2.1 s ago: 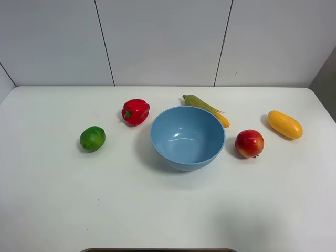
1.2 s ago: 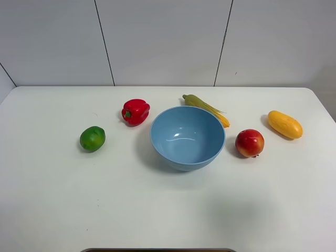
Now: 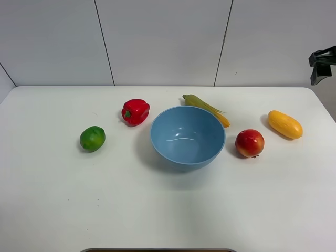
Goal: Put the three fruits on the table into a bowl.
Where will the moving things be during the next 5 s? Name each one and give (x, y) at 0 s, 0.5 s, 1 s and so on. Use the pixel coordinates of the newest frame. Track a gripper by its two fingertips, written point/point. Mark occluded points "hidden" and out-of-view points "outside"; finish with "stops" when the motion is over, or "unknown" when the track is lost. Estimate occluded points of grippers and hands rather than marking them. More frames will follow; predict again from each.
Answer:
yellow mango: (285, 124) (285, 124) (285, 124) (285, 124) (285, 124) (284, 124) (283, 124) (283, 122) (284, 119) (290, 102) (277, 83)
right gripper: (313, 83)/(335, 80) (294, 122)/(329, 119) (284, 130)/(316, 125) (276, 134)/(306, 127) (270, 133)/(301, 126) (269, 133)/(298, 125) (270, 133)/(295, 125) (271, 131)/(296, 123) (272, 128)/(297, 120) (276, 111)/(304, 104) (262, 94)/(293, 86)

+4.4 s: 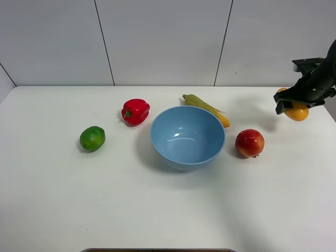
yellow mango: (292, 104) (278, 85) (256, 76) (205, 100) (184, 114) (187, 143) (186, 148) stops
right gripper: (278, 113)/(306, 107) (263, 96)/(294, 88) (241, 89)/(272, 79) (194, 114)/(219, 102) (175, 129)/(197, 116) (171, 134)/(195, 121) (180, 124)/(207, 110) (201, 117)/(230, 101) (222, 114)/(256, 100) (241, 128)/(280, 118) (245, 137)/(282, 133)

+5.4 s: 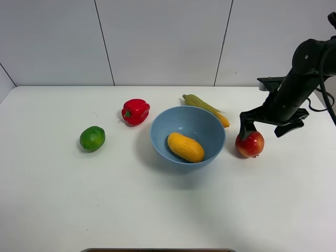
red pomegranate: (249, 143) (249, 143) (249, 143) (249, 143) (249, 144) (250, 143) (253, 139) (250, 121) (240, 91) (208, 99) (197, 107)
right gripper: (242, 140)/(278, 137) (235, 148)/(269, 145) (231, 152)/(263, 149) (230, 154)/(262, 151) (232, 154)/(261, 151) (233, 154)/(261, 151) (236, 149)/(265, 146) (231, 132)/(262, 128) (220, 103)/(253, 97) (189, 112)/(220, 103) (179, 120)/(209, 110)

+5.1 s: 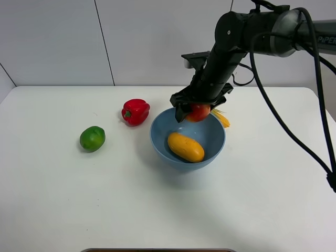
yellow mango: (186, 148) (185, 150) (184, 152) stops
red pomegranate: (196, 108) (194, 116) (191, 124) (189, 132) stops
right gripper: (178, 121)/(208, 111) (195, 102)/(231, 91) (211, 82)/(254, 72) (227, 63)/(277, 52) outside outside outside outside outside outside outside

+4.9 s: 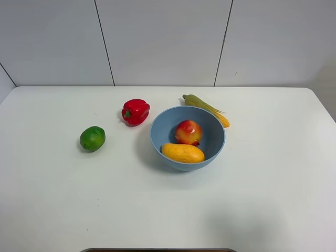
green lime: (92, 139) (92, 139) (92, 139) (92, 139) (92, 139) (92, 139) (92, 139) (93, 139) (93, 138) (91, 137) (94, 123)
left gripper: outside outside (0, 102)/(25, 115) (39, 111)/(68, 123) (68, 119)/(97, 131) (76, 128)/(104, 141) (79, 137)/(105, 150) (82, 140)/(105, 152) (83, 140)/(104, 151) (82, 139)/(103, 150) (84, 125)/(108, 135)

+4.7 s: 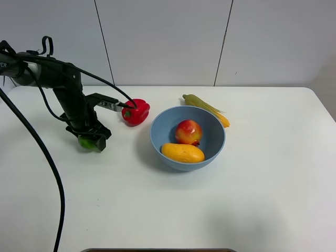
green lime: (91, 137) (96, 116) (115, 105) (155, 108) (174, 118) (180, 132) (186, 147) (188, 152) stops
left gripper: (81, 139)/(102, 150) (85, 118)/(112, 126) (104, 107)/(134, 114) (145, 111)/(174, 117) (154, 111)/(184, 119) (145, 110)/(177, 119) (136, 108)/(171, 119) (87, 99)/(125, 111) (10, 85)/(54, 98) outside outside

